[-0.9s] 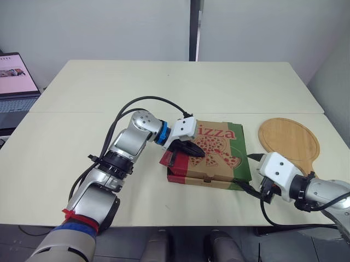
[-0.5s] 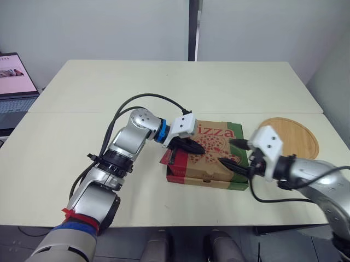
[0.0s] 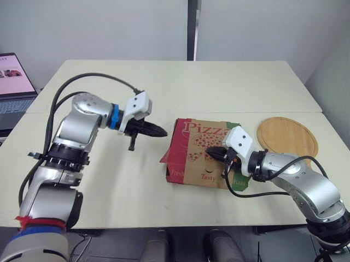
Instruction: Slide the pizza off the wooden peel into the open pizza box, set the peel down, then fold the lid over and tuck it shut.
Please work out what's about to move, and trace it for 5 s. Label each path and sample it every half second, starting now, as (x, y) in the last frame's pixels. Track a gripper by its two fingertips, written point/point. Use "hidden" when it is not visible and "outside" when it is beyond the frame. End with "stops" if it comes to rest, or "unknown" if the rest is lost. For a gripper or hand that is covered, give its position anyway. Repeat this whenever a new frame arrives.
left gripper: (167, 135)/(167, 133) (200, 147)/(200, 145) (204, 152)/(204, 150) (207, 157)/(207, 155) (208, 159)/(209, 157) (207, 161)/(208, 158) (207, 162)/(207, 159) (201, 157)/(201, 155) (173, 142)/(173, 140) (166, 156)/(166, 154) (170, 159)/(170, 157)
right gripper: (206, 151)/(206, 150) (214, 148)/(214, 147) (218, 160)/(222, 148) (222, 172)/(231, 149) (231, 172)/(239, 150) (242, 166)/(247, 152) (253, 159)/(254, 154) (226, 157)/(226, 155) (205, 159)/(205, 157) (202, 160)/(202, 158) (200, 162)/(201, 161)

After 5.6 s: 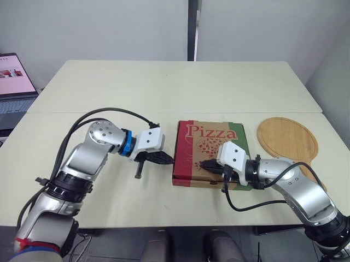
left gripper: (174, 163)/(174, 160) (164, 166)/(165, 164) (157, 165)/(157, 163) (153, 160)/(153, 158) (149, 157)/(149, 154) (140, 159)/(139, 156) (139, 156)/(139, 154) (144, 149)/(144, 147) (138, 149)/(137, 148) (128, 151)/(128, 150) (122, 152)/(122, 151)
right gripper: (199, 165)/(200, 164) (200, 166)/(201, 164) (208, 163)/(209, 161) (226, 156)/(227, 154) (247, 153)/(247, 151) (280, 167)/(280, 166) (292, 171)/(292, 169) (291, 168)/(291, 166) (300, 168)/(301, 166) (313, 168)/(313, 167) (320, 169)/(320, 167)

